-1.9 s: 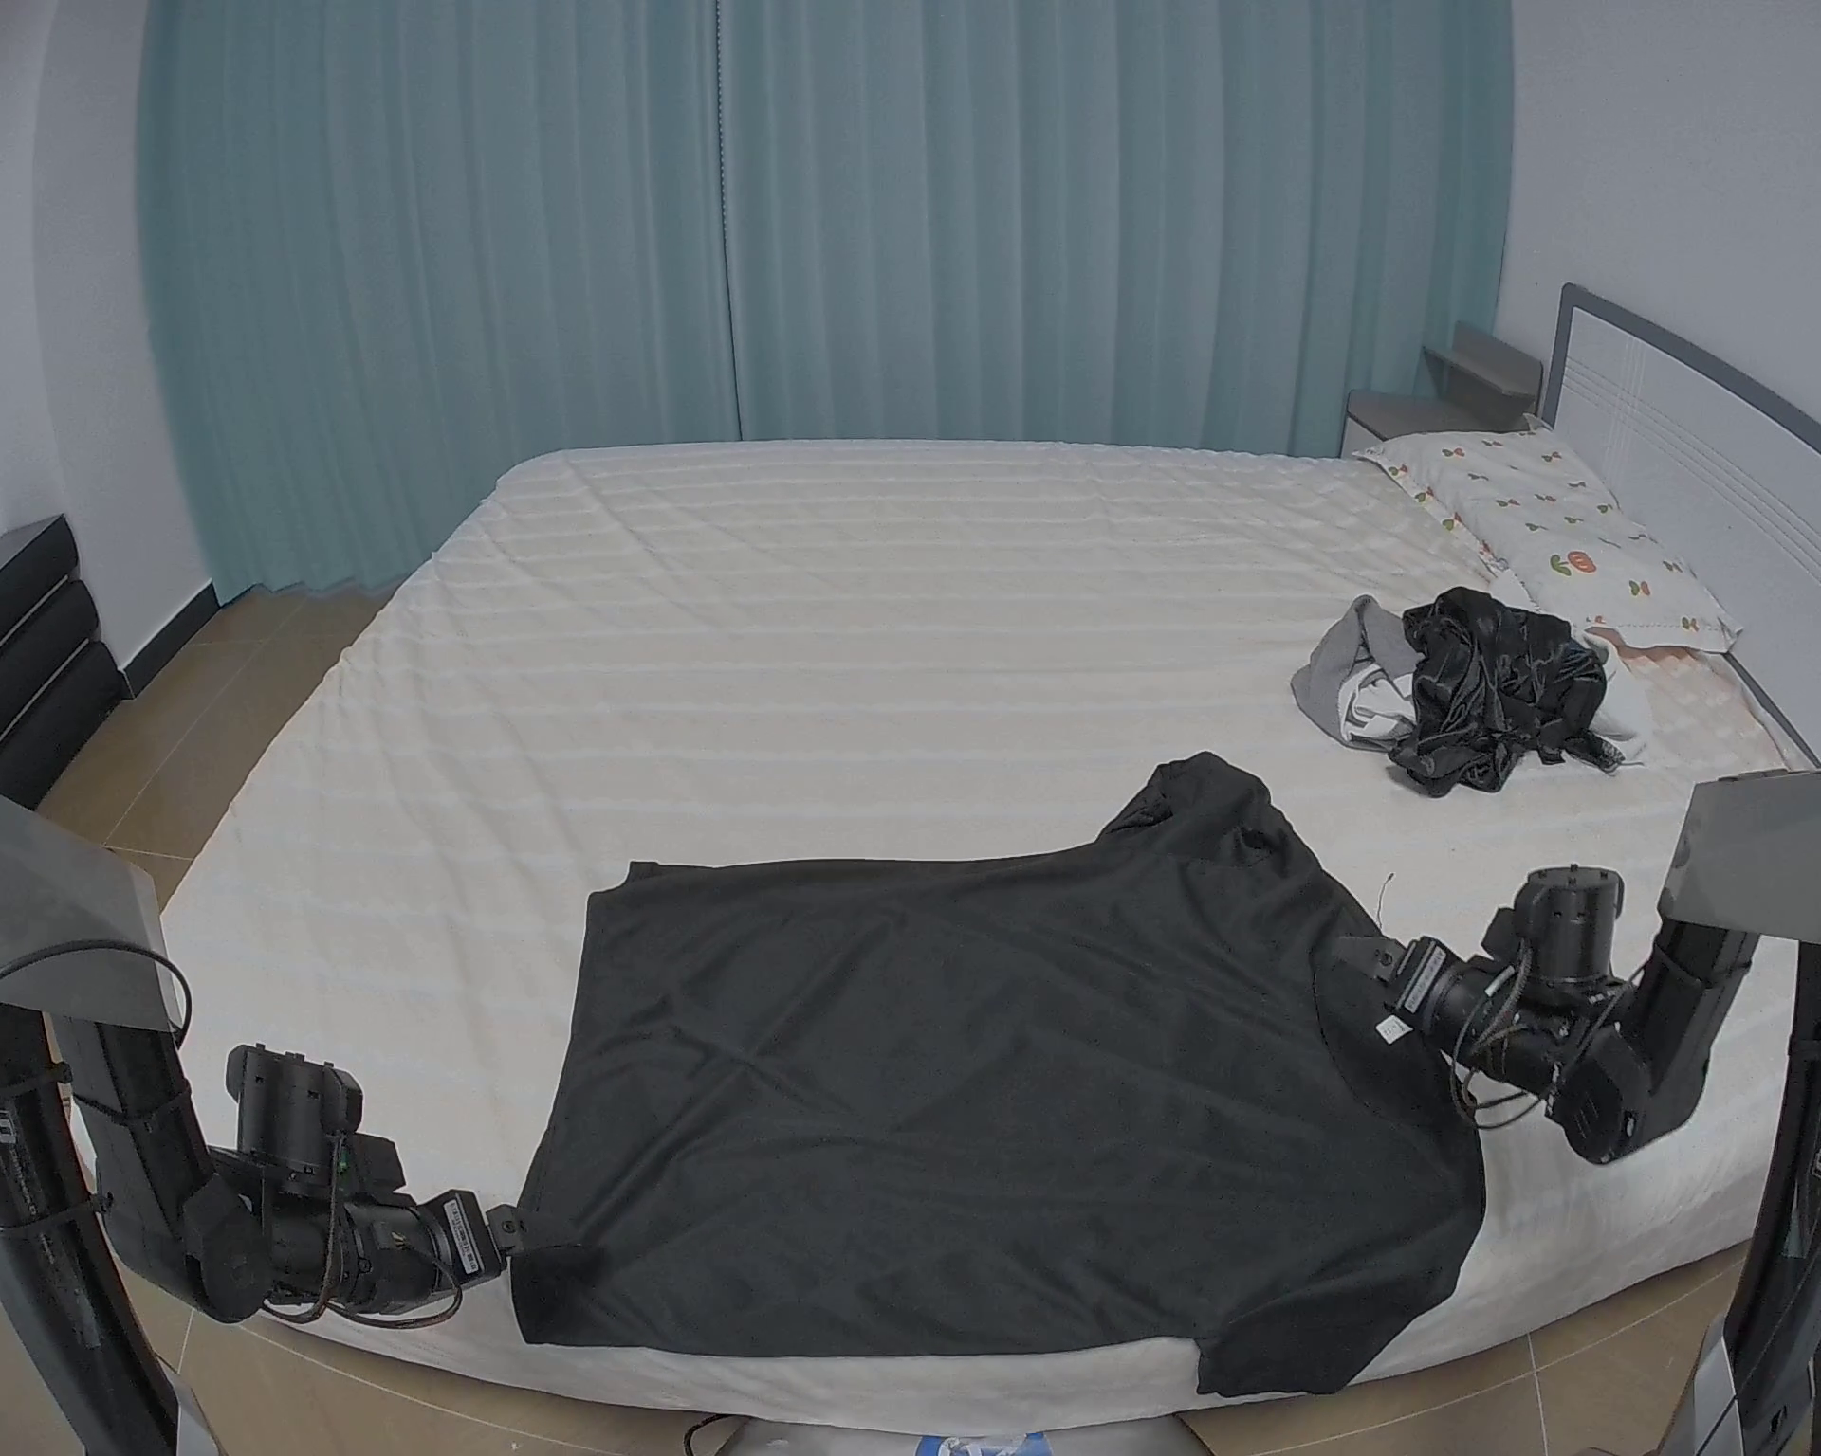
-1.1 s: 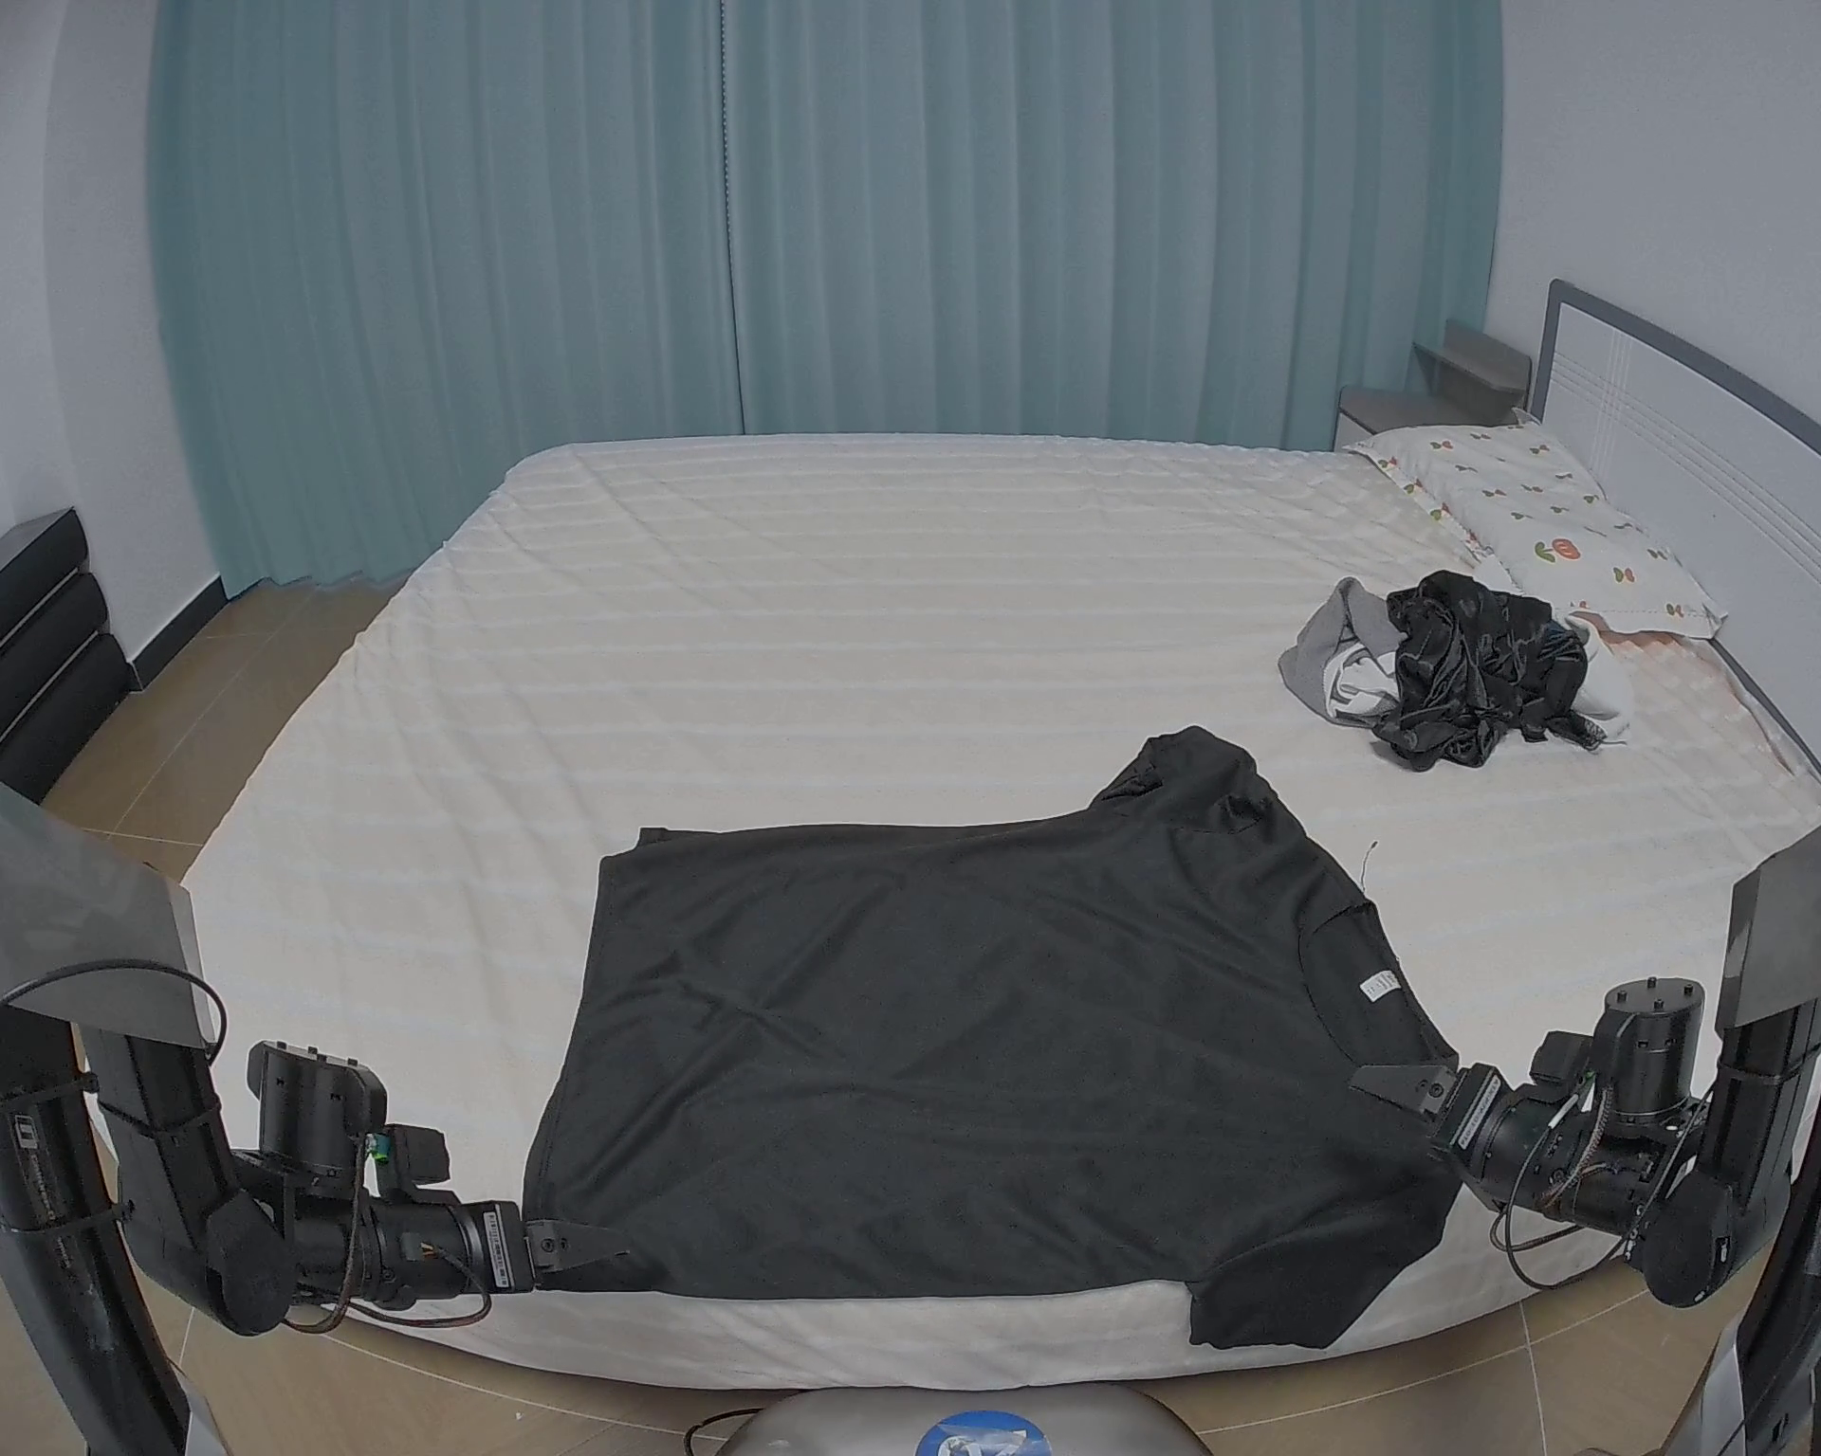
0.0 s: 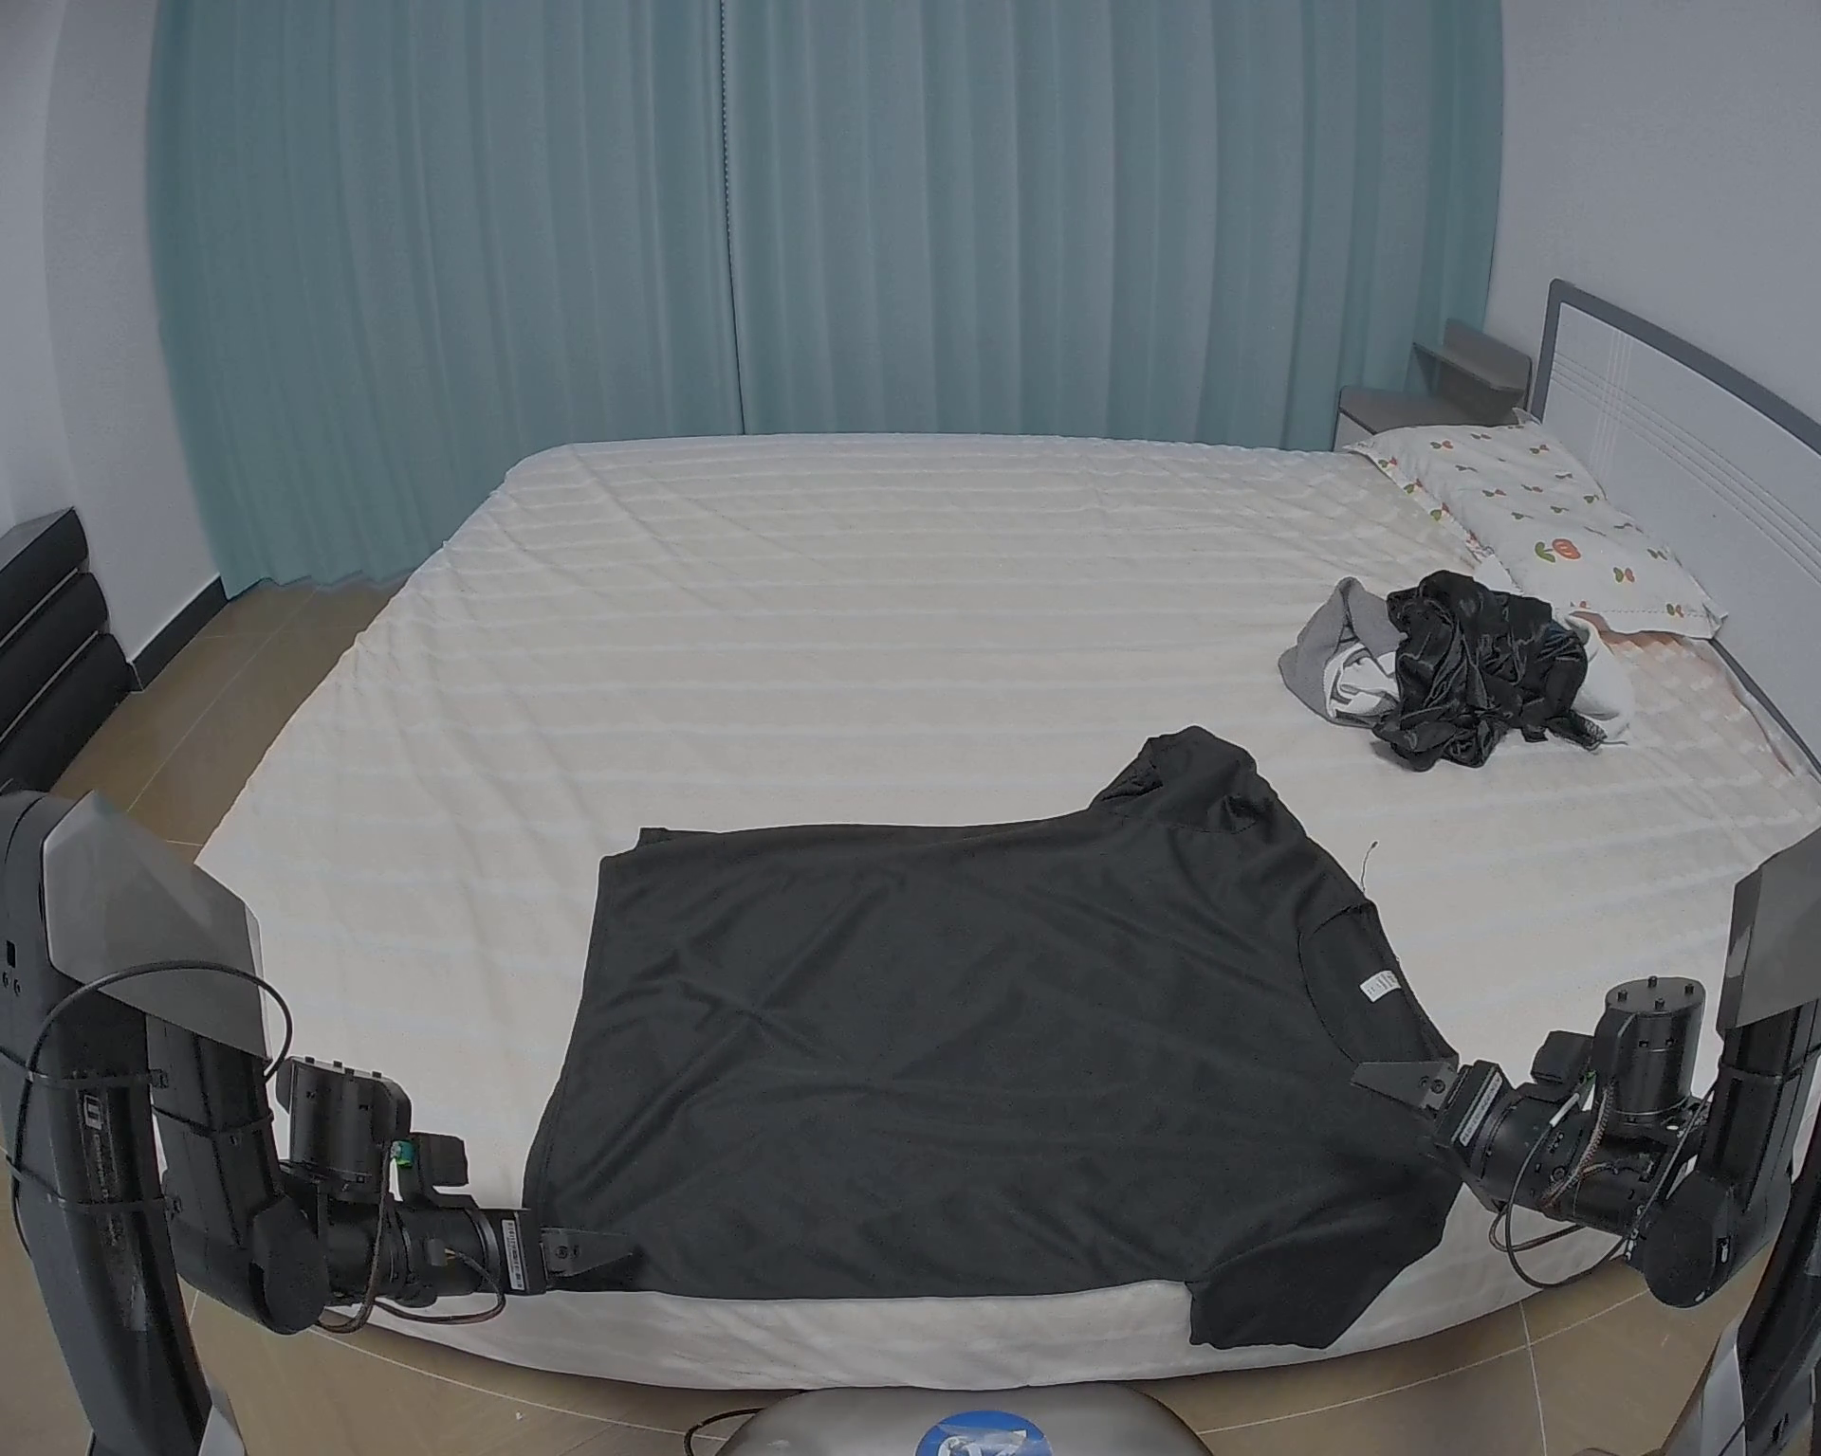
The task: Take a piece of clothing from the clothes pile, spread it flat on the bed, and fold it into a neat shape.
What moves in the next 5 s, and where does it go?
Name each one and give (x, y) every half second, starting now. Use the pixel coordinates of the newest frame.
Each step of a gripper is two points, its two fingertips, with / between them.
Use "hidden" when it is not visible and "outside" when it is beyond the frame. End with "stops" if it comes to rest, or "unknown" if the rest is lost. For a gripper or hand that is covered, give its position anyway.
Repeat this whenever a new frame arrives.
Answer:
black T-shirt: (1021, 1055) (1021, 1055) (1021, 1055) (1021, 1055) (1027, 1051) (1036, 1044) (1035, 1042) (1031, 1031) stops
robot's left gripper: (526, 1242)/(628, 1246) (537, 1249)/(645, 1262) (554, 1248)/(625, 1257) (558, 1265)/(564, 1265) (560, 1200)/(565, 1198) (571, 1167)/(575, 1163) stops
robot's right gripper: (1365, 1065)/(1423, 1134) (1363, 1066)/(1421, 1134) (1363, 1066)/(1421, 1134) (1363, 1065)/(1422, 1134) (1373, 1070)/(1437, 1131) (1403, 1112)/(1476, 1157) (1390, 1150)/(1461, 1186) (1430, 1096)/(1434, 1098) (1408, 1021)/(1415, 1026) (1385, 1034)/(1452, 1076) (1368, 1119)/(1440, 1140)

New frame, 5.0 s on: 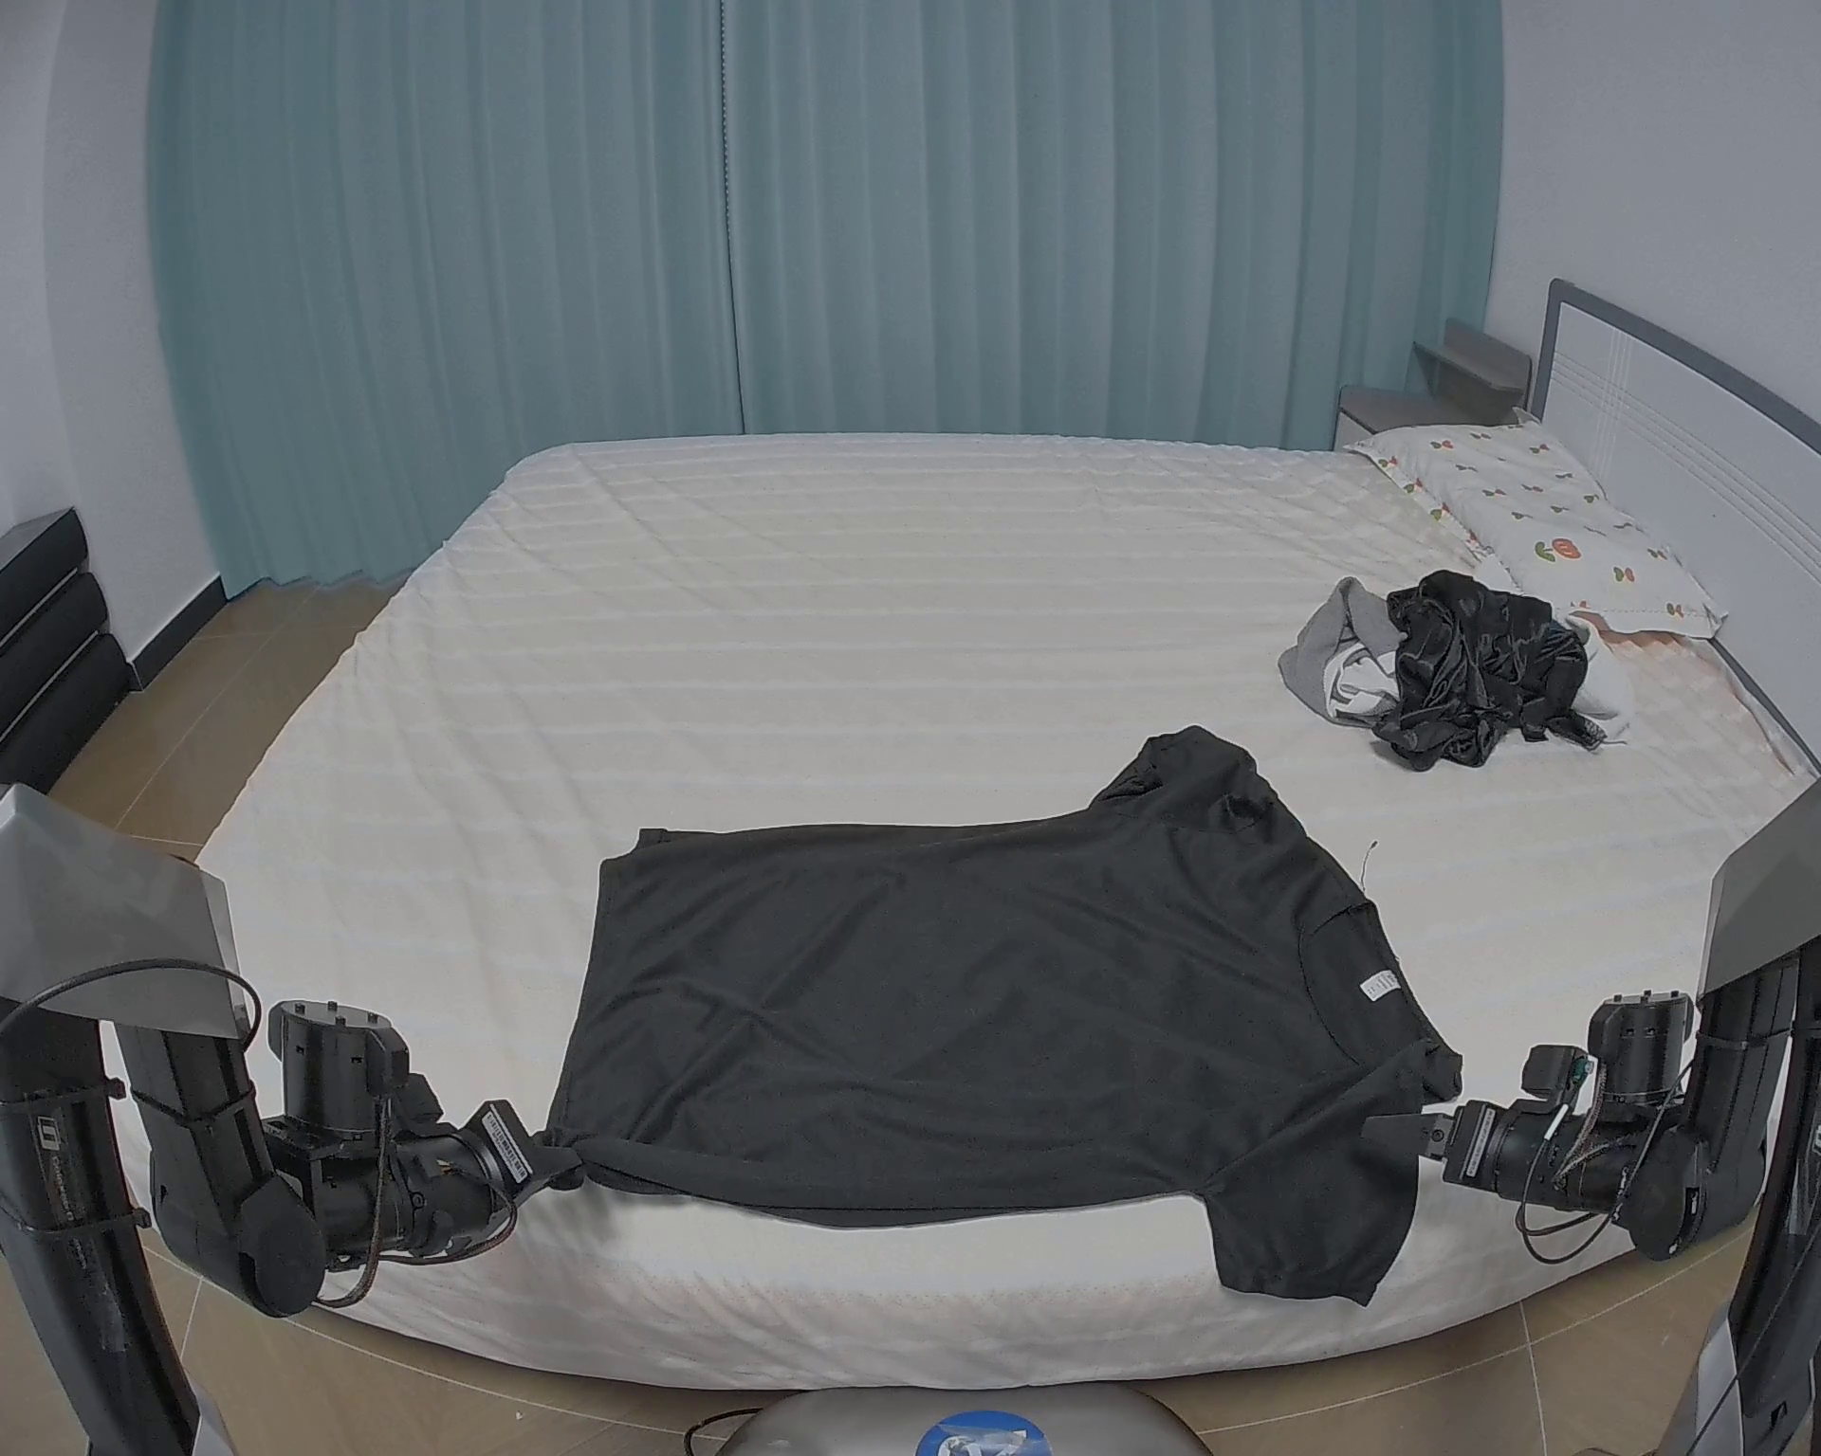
black T-shirt: (1030, 1018) (1030, 1018) (1030, 1020) (1030, 1031) (1025, 1045) (1016, 1065) (1010, 1096) (1006, 1112) (1011, 1069) (1013, 1044) (1011, 1043)
robot's left gripper: (572, 1161)/(576, 1157) (572, 1161)/(576, 1157) (572, 1163)/(576, 1159) (559, 1187)/(564, 1184) (532, 1209)/(538, 1208) (507, 1243)/(513, 1243) (497, 1302)/(504, 1303) (490, 1334)/(497, 1335) (509, 1230)/(515, 1230) (520, 1130)/(526, 1128) (497, 1179)/(503, 1177)
robot's right gripper: (1368, 1119)/(1440, 1140) (1342, 1161)/(1412, 1171) (1414, 1167)/(1418, 1168) (1435, 1196)/(1439, 1197) (1450, 1241)/(1454, 1241) (1459, 1262)/(1463, 1262) (1465, 1279)/(1469, 1279) (1477, 1286)/(1482, 1285) (1476, 1181)/(1480, 1181) (1467, 1095)/(1471, 1096) (1471, 1096)/(1474, 1097)

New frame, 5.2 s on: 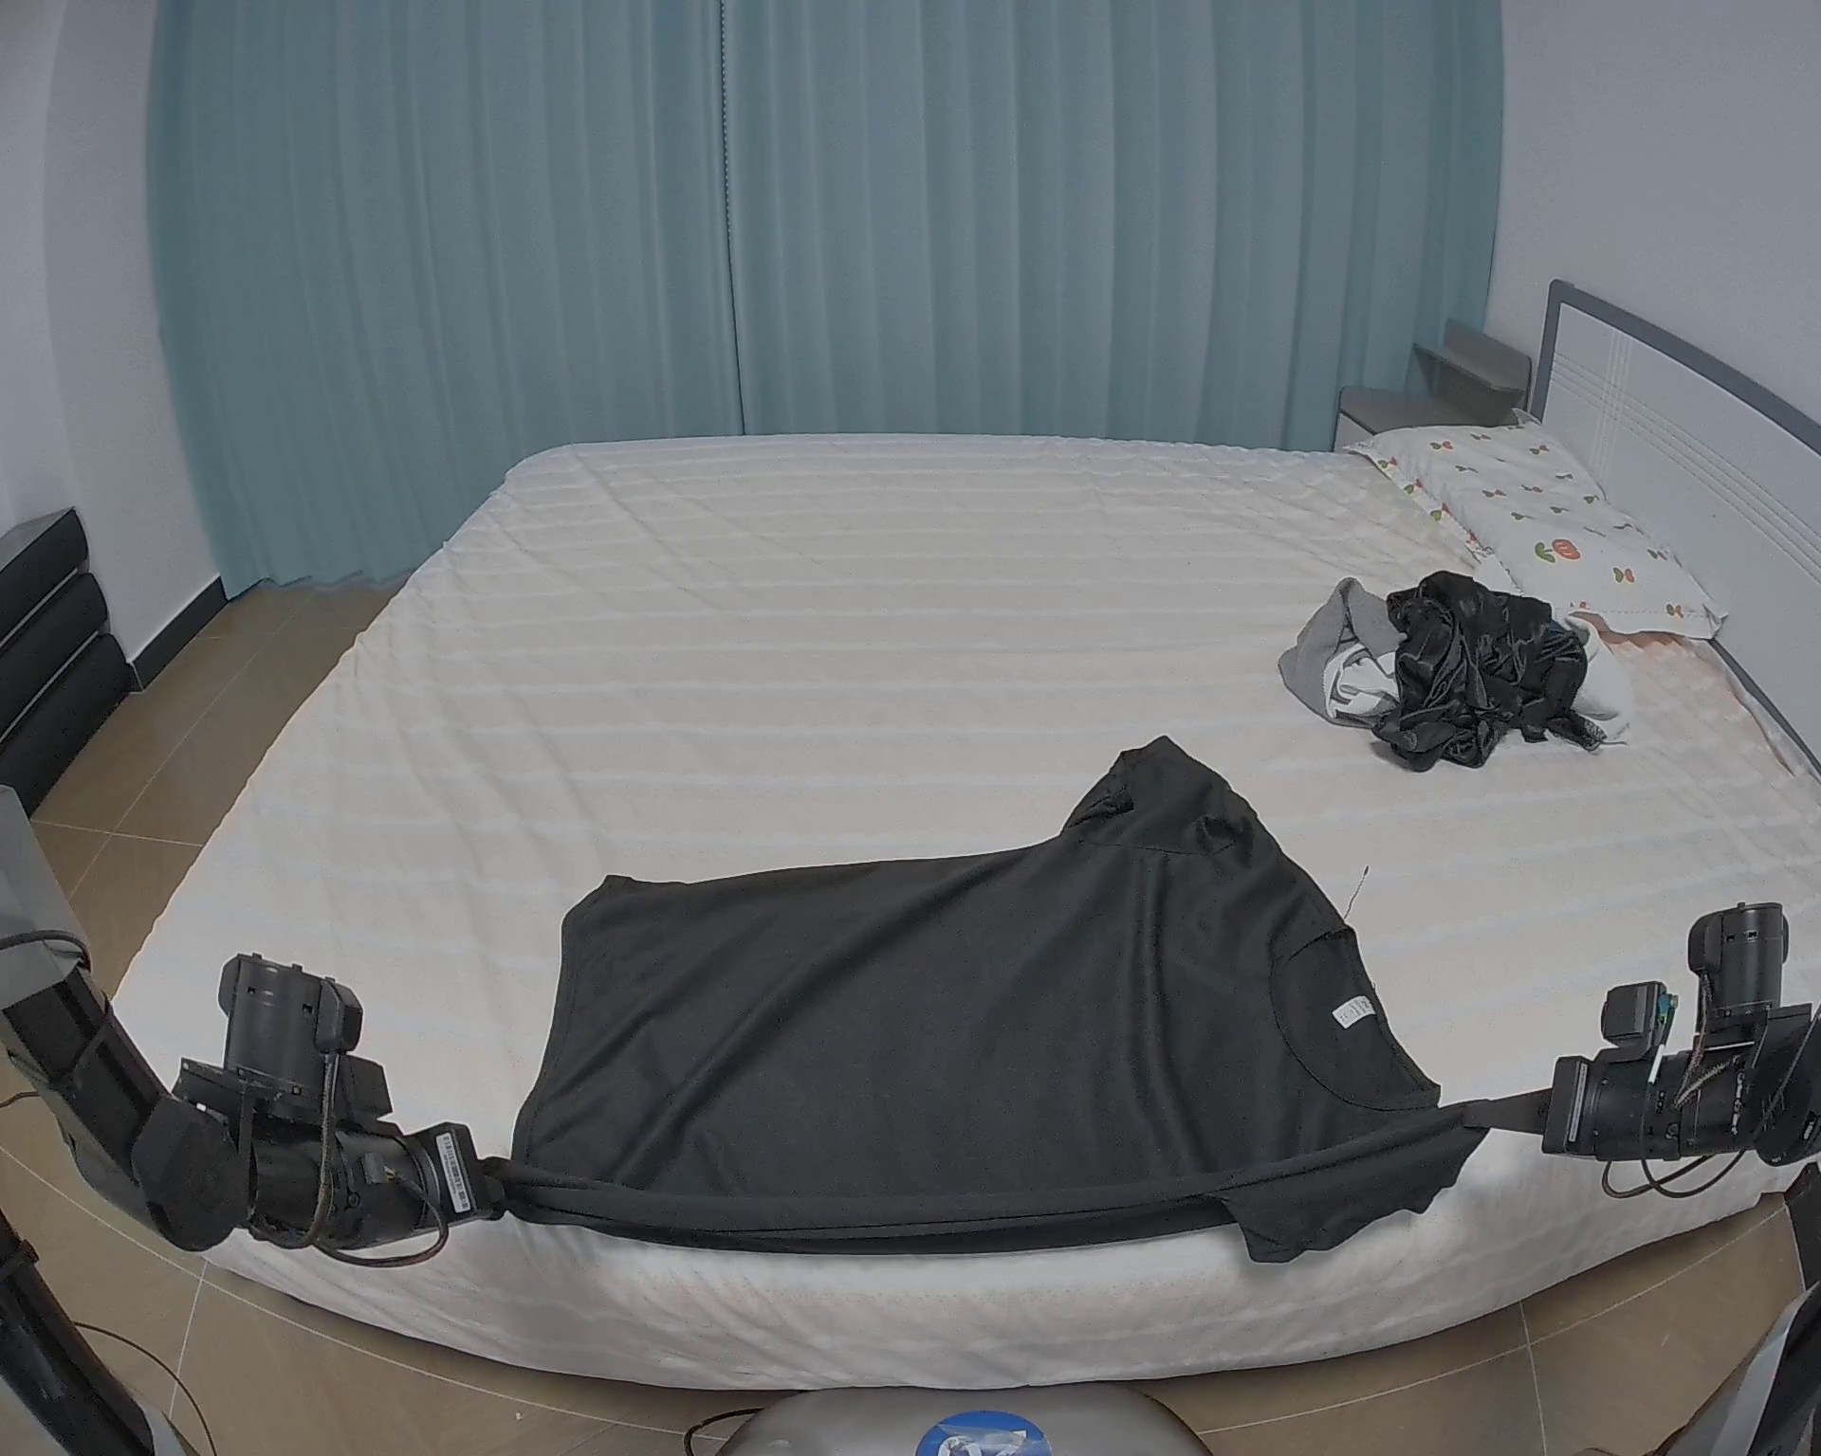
robot's left gripper: (490, 1178)/(497, 1176) (501, 1090)/(507, 1087) (532, 1069)/(537, 1066) (553, 1069)/(558, 1065) (519, 1100)/(597, 1023) (500, 1071)/(573, 972) (527, 1114)/(613, 1023) (560, 1051)/(565, 1046) (549, 1022)/(553, 1017) (520, 1043)/(567, 957) (541, 1044)/(579, 985)
robot's right gripper: (1474, 1107)/(1478, 1108) (1460, 1078)/(1464, 1079) (1420, 1038)/(1423, 1040) (1386, 1025)/(1389, 1027) (1349, 1030)/(1413, 1063) (1399, 1012)/(1451, 1081) (1402, 1032)/(1446, 1107) (1404, 1032)/(1448, 1105) (1404, 1040)/(1447, 1112) stops

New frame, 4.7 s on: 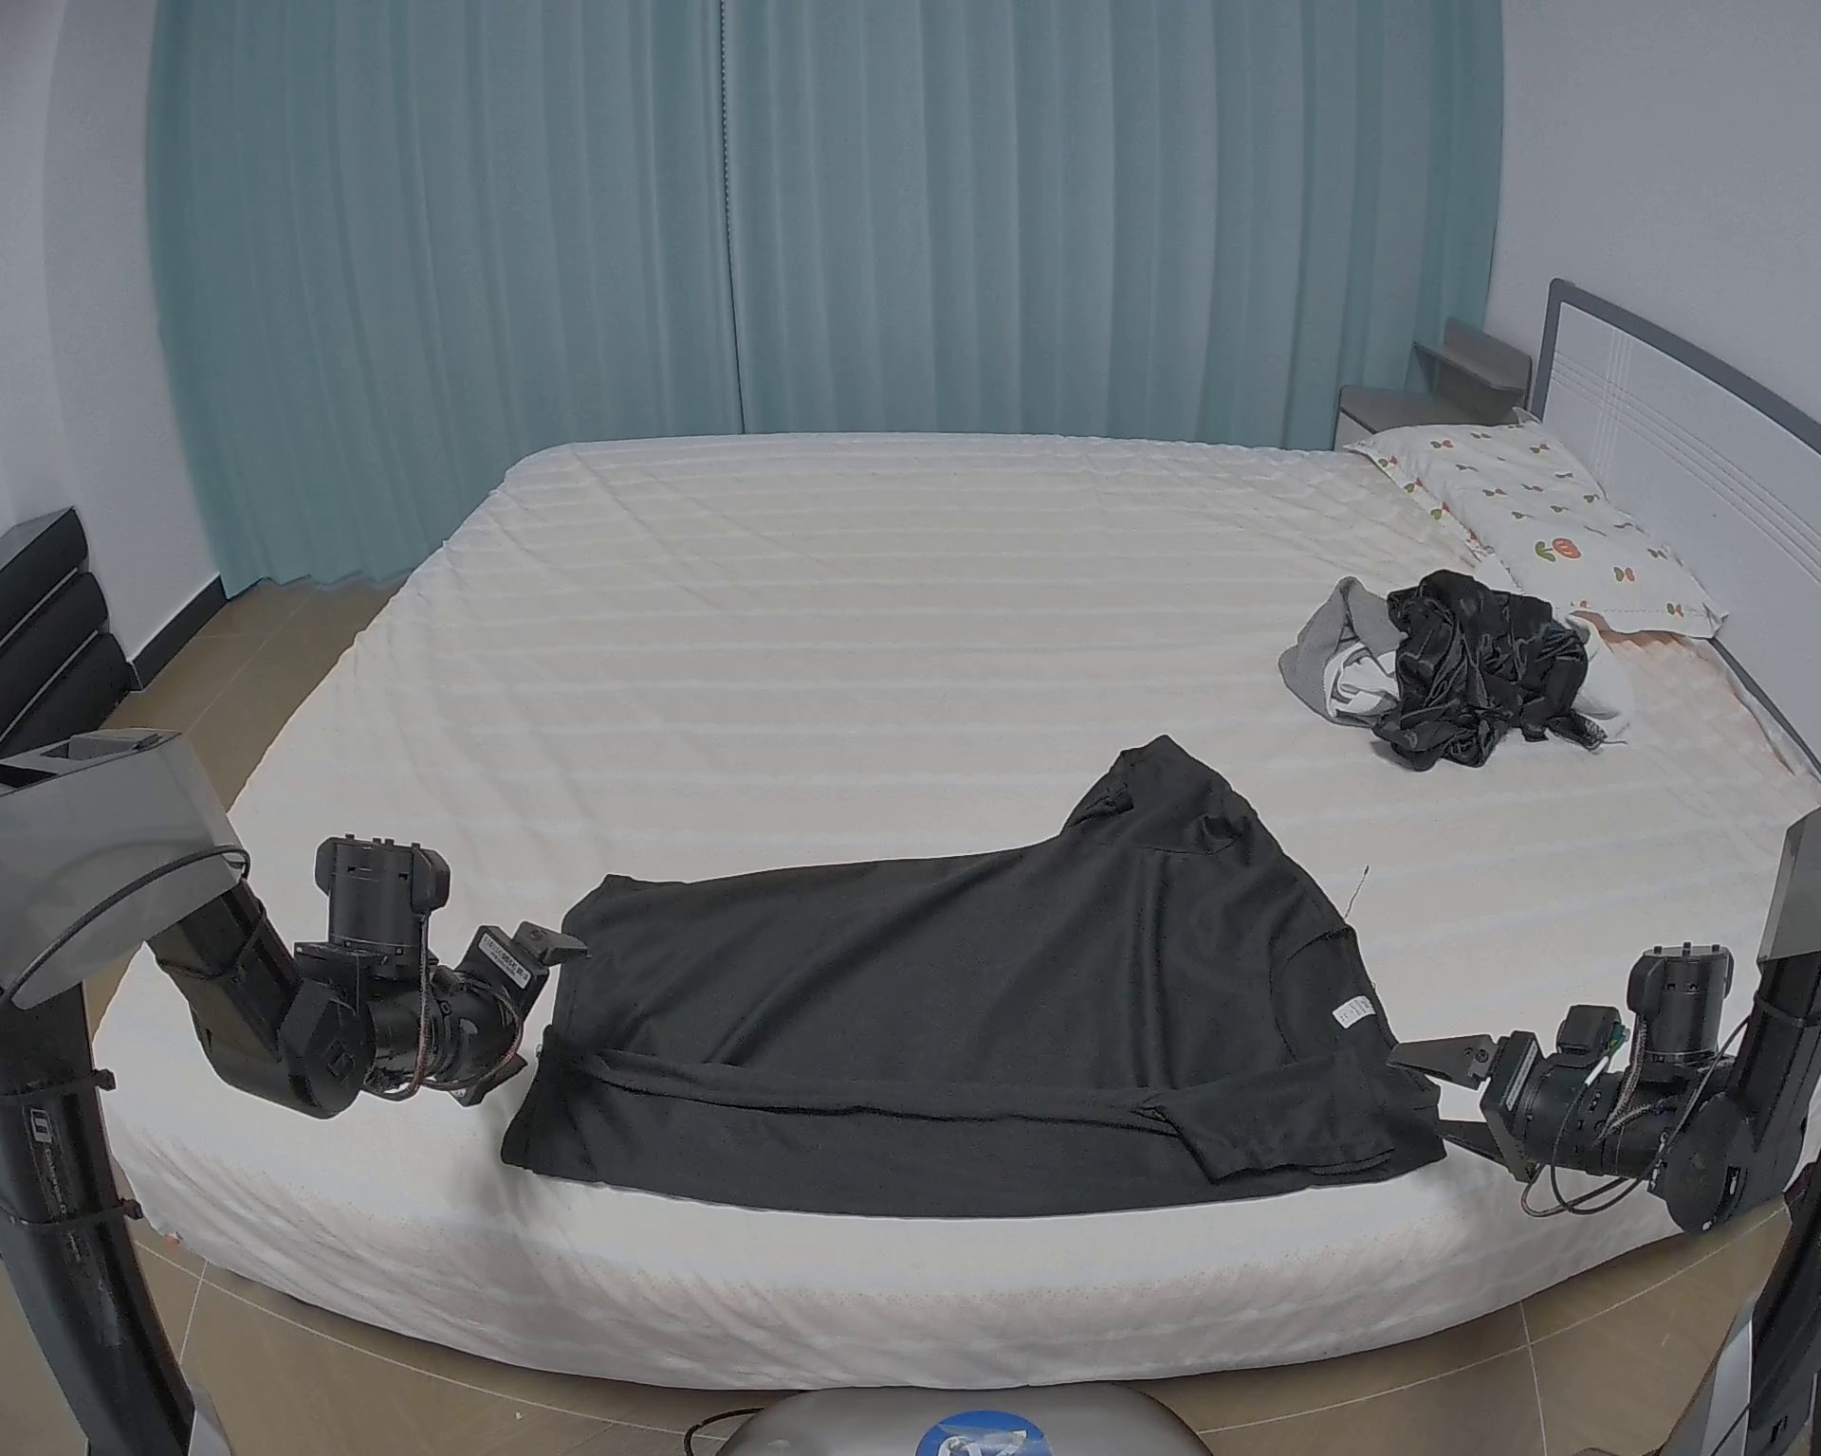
robot's left gripper: (525, 1056)/(586, 954) (552, 1020)/(556, 1014) (525, 1018)/(528, 1013) (529, 1013)/(532, 1007) (532, 1018)/(535, 1012) (532, 1018)/(535, 1013) (532, 1020)/(535, 1014) (533, 1021)/(536, 1016) (538, 1025)/(541, 1020) (526, 1015)/(529, 1009) (489, 1028)/(494, 1023)
robot's right gripper: (1399, 1047)/(1444, 1117) (1398, 1050)/(1442, 1119) (1399, 1048)/(1443, 1117) (1412, 1012)/(1460, 1080) (1352, 1007)/(1413, 1052) (1309, 1011)/(1376, 1048) (1340, 1056)/(1343, 1058) (1366, 1010)/(1369, 1012) (1369, 976)/(1371, 978) (1370, 960)/(1373, 962) (1389, 961)/(1391, 963)

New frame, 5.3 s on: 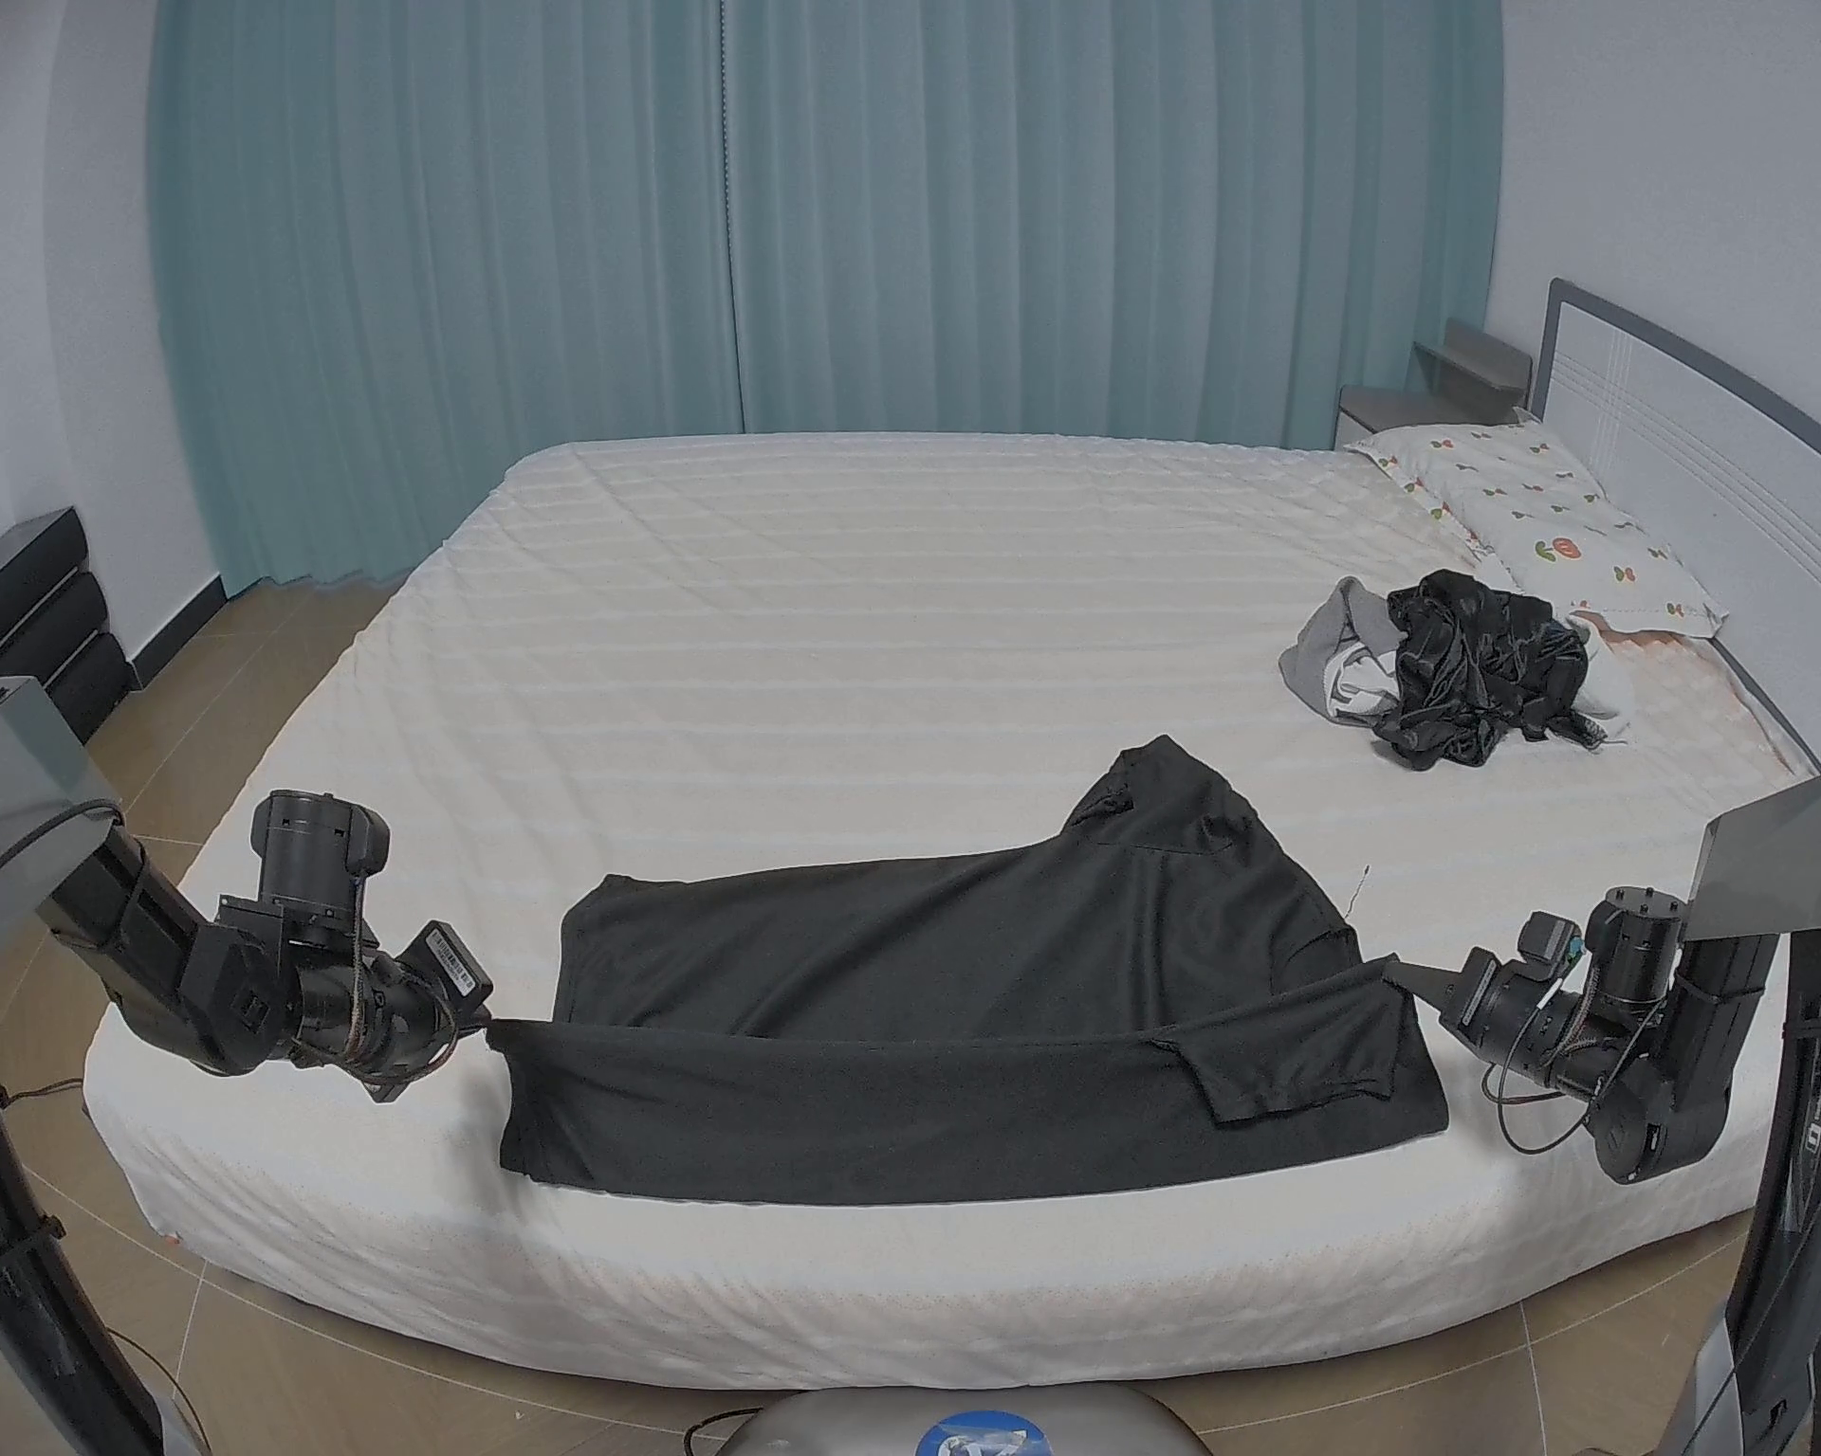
robot's left gripper: (477, 1025)/(481, 1020) (477, 1029)/(482, 1024) (501, 1083)/(571, 1015) (528, 1097)/(617, 1017) (547, 1055)/(552, 1051) (524, 1029)/(528, 1024) (530, 1038)/(541, 1026) (506, 1067)/(580, 977) (541, 1066)/(620, 968) (568, 1102)/(652, 1012) (546, 1008)/(609, 906)
robot's right gripper: (1397, 959)/(1400, 961) (1397, 960)/(1400, 962) (1380, 976)/(1383, 978) (1377, 987)/(1379, 989) (1376, 989)/(1379, 992) (1380, 976)/(1383, 979) (1373, 969)/(1376, 971) (1336, 966)/(1385, 1009) (1371, 931)/(1416, 990) stops

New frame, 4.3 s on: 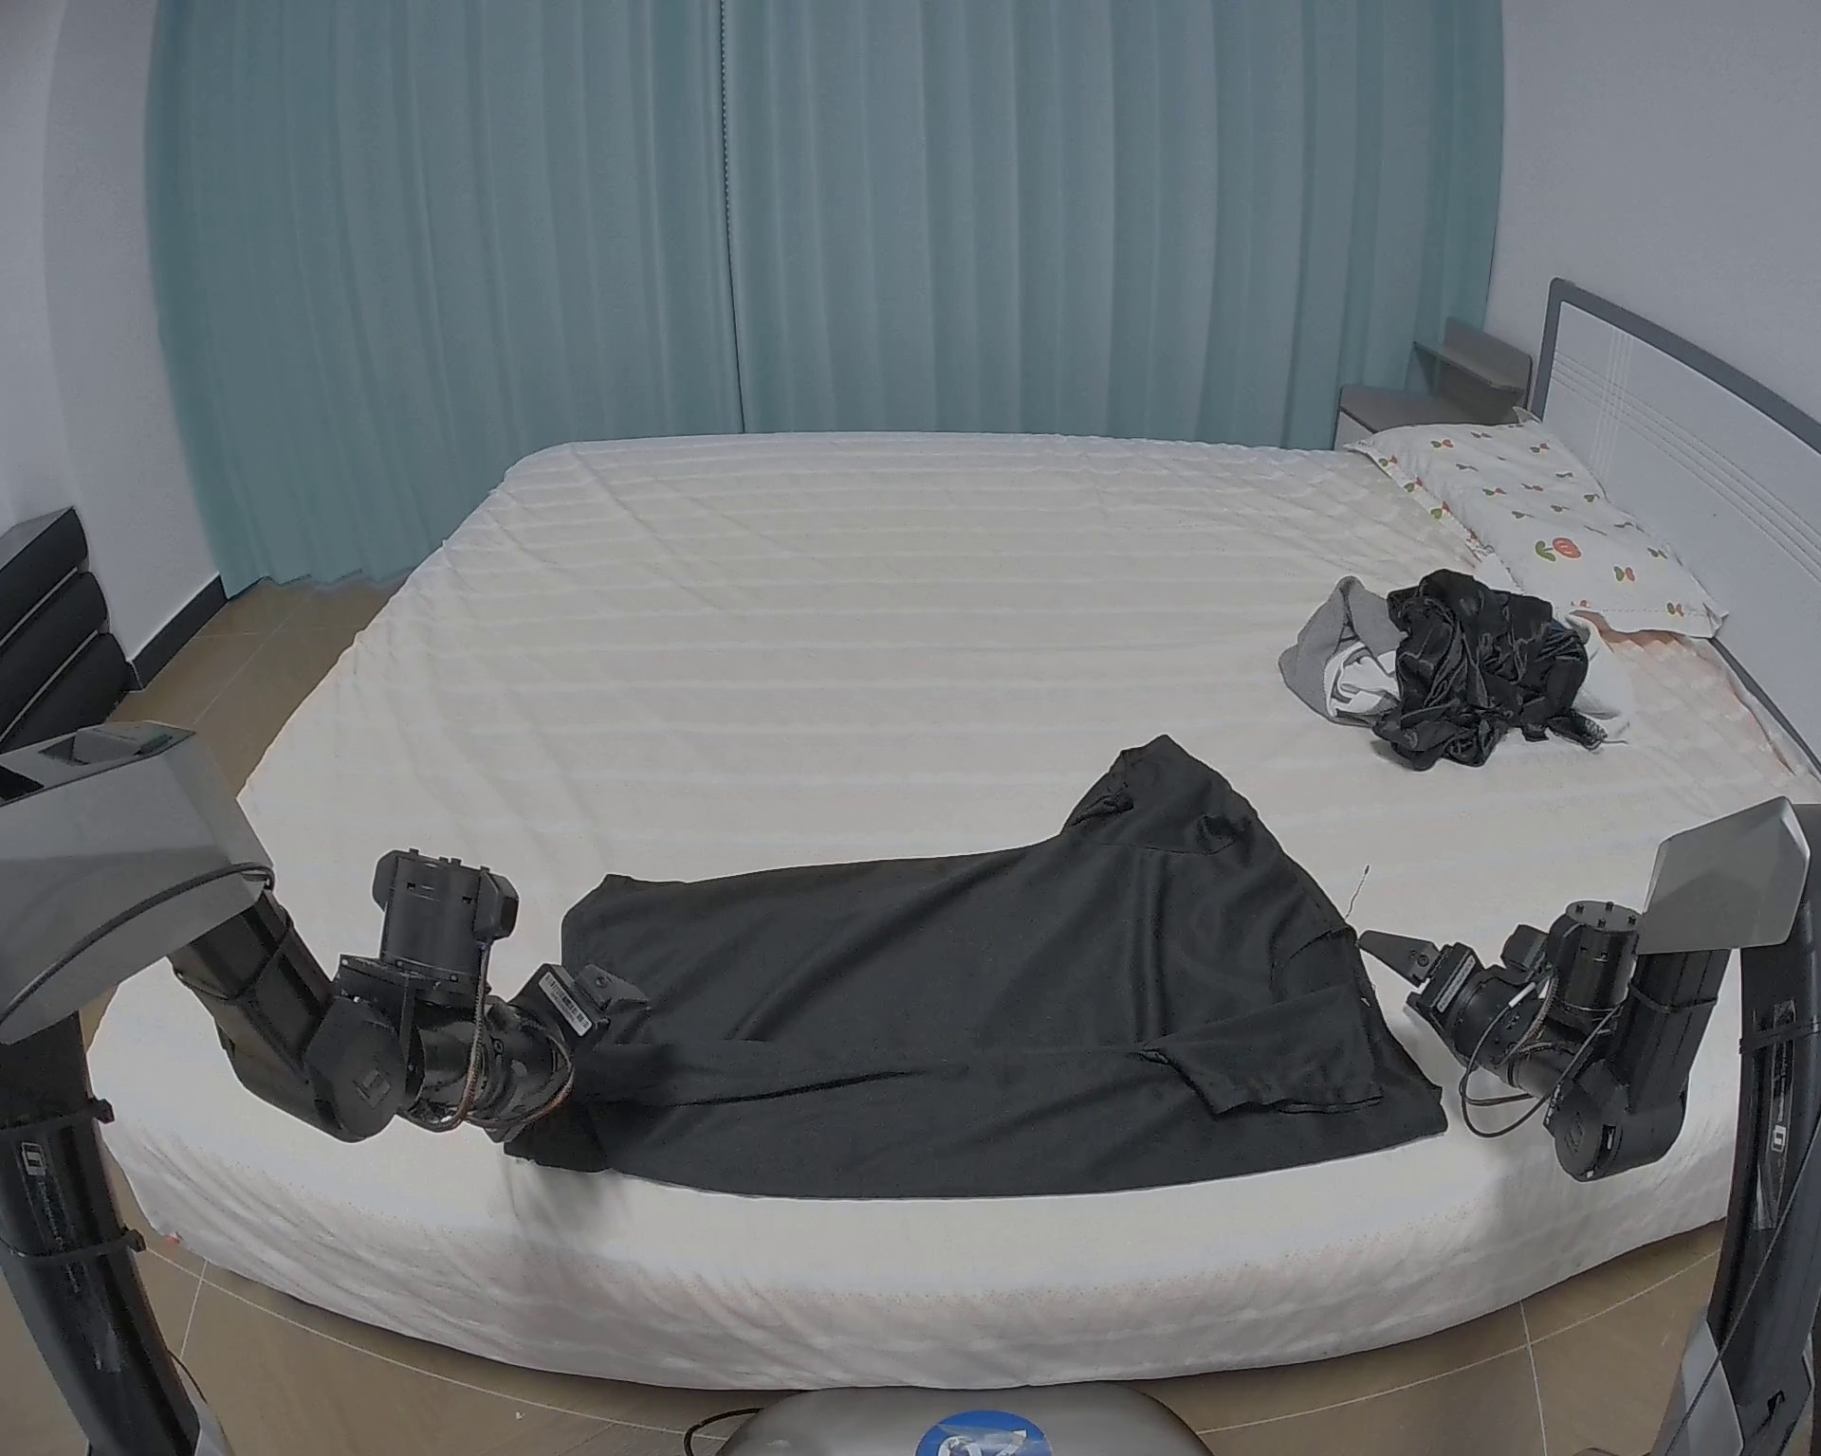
robot's left gripper: (561, 1095)/(645, 1003) (562, 1064)/(639, 969) (515, 991)/(567, 887) (564, 1014)/(624, 904) (646, 1116)/(726, 1019) (628, 1089)/(710, 998) (565, 1030)/(637, 939) (526, 1018)/(588, 926) (526, 1005)/(595, 925) (561, 1030)/(630, 981) (560, 1010)/(565, 1006)

